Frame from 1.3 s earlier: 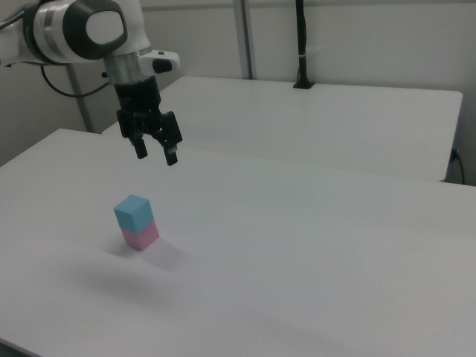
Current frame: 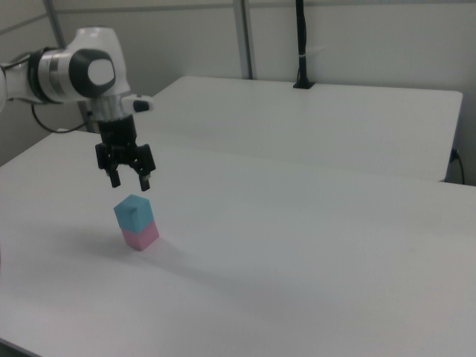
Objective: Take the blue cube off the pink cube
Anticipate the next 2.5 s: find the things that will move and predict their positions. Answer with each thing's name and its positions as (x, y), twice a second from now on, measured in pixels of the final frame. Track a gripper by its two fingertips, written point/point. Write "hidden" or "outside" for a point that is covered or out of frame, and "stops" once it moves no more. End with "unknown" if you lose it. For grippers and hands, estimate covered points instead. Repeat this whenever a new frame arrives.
blue cube: (134, 213) (133, 213) (151, 228) (181, 252) (208, 276) (220, 297)
black robot gripper: (116, 186)/(145, 190) (119, 199)/(144, 207) (138, 219)/(162, 229) (168, 243)/(193, 255) (195, 266)/(222, 280) (203, 288)/(239, 297)

